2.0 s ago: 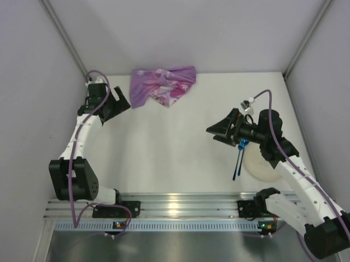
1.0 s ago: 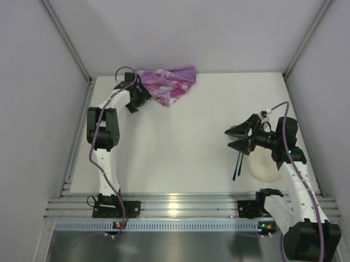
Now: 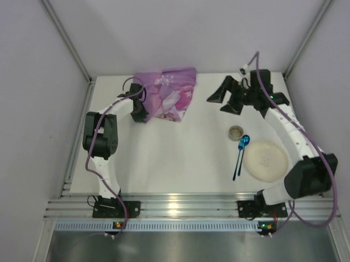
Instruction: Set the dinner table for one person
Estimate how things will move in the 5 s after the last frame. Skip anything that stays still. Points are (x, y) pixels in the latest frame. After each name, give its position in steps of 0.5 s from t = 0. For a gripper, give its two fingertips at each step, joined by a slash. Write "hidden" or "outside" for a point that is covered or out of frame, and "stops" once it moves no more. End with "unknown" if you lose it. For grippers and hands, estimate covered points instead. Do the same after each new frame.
purple printed cloth placemat: (166, 94) (160, 113) (158, 120) (158, 121) (157, 122) (164, 119) (177, 118) (184, 121) (176, 121) (172, 125) (172, 125)
robot's left gripper: (144, 121)/(144, 121) (137, 144)/(137, 144) (137, 152)/(137, 152) (138, 154)/(138, 154) (139, 155)/(139, 155) (140, 151)/(140, 151) (142, 150)/(142, 150) (138, 149)/(138, 149) (124, 150)/(124, 150) (113, 150)/(125, 144) (114, 146)/(129, 138)
robot's right gripper: (208, 101)/(220, 109) (174, 114)/(188, 118) (172, 125)/(184, 129) (169, 123)/(179, 128) (171, 127)/(173, 128) (173, 126)/(173, 126) (232, 135)/(232, 135) (229, 138)/(229, 138) (225, 140)/(225, 140) (220, 142)/(229, 146) (243, 124)/(247, 127)

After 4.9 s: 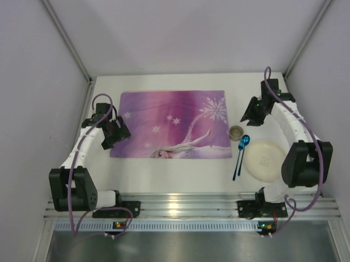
small beige cup: (236, 133) (236, 133) (238, 122) (224, 101) (206, 104) (204, 108) stops
cream round plate: (266, 161) (266, 161) (266, 161) (266, 161) (266, 161) (266, 161) (266, 161) (268, 160) (238, 117) (176, 126) (160, 119)
robot's left gripper: (113, 146)/(128, 138) (113, 151)/(128, 143) stops
robot's right gripper: (241, 121)/(247, 124) (244, 133)/(248, 134) (244, 130)/(244, 131) (226, 105)/(227, 105) (204, 106)/(210, 109) (238, 113)/(248, 118) (245, 149)/(254, 152) (249, 153)/(249, 153) (226, 113)/(226, 113) (158, 129)/(159, 129) (142, 126)/(154, 122)

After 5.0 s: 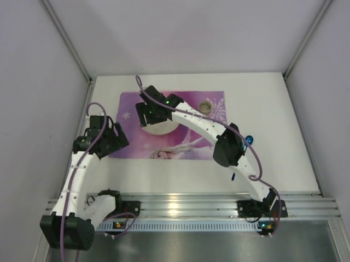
blue metal fork: (238, 159) (238, 159) (238, 159) (238, 159) (236, 151) (226, 122) (222, 122) (217, 126) (157, 124) (133, 124) (135, 127)
robot's left gripper: (111, 151)/(127, 143) (110, 150)/(125, 142) (110, 150)/(126, 142) (110, 150)/(125, 142) (124, 145)/(139, 138) (191, 115)/(205, 114) (215, 128)/(226, 129) (216, 134)/(216, 134) (149, 130)/(149, 130) (133, 130)/(133, 130) (136, 133)/(136, 133)
robot's right gripper: (142, 126)/(154, 122) (198, 121)/(211, 121) (234, 147)/(245, 149) (238, 152)/(241, 152) (238, 132)/(238, 132) (229, 112)/(229, 112) (226, 114)/(226, 114) (217, 113)/(228, 119) (216, 108)/(233, 117) (214, 113)/(231, 121) (218, 119)/(235, 126)

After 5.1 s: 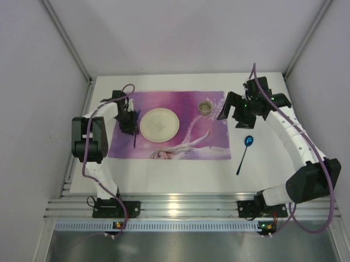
purple printed cloth placemat: (171, 126) (164, 127) stops
blue metal spoon: (244, 153) (244, 153) (244, 153) (244, 153) (238, 149) (204, 131) (191, 134) (188, 134) stops
robot's left gripper: (133, 134)/(138, 133) (110, 131)/(124, 123) (112, 135)/(126, 125) (114, 148)/(128, 139) (115, 149)/(130, 139) (116, 149)/(131, 140) (117, 149)/(131, 140) (117, 150)/(132, 140) (106, 131)/(122, 122) (93, 123)/(111, 115) (106, 141)/(122, 135)
robot's right gripper: (219, 119)/(236, 126) (226, 128)/(244, 135) (236, 150)/(250, 156) (243, 151)/(246, 152) (246, 150)/(247, 150) (206, 125)/(206, 125) (189, 133)/(189, 133) (184, 130)/(195, 131) (187, 113)/(206, 112) (214, 103)/(235, 101) (228, 123)/(249, 122)

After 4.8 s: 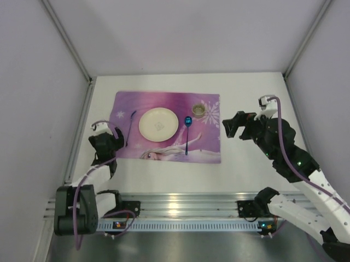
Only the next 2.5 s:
robot's left gripper: (104, 142)/(121, 136) (113, 132)/(129, 129) stops
robot's right gripper: (224, 120)/(245, 118) (232, 127)/(252, 128) (234, 127)/(255, 130) (245, 137)/(265, 137) (243, 123)/(262, 123) (242, 122)/(262, 121)

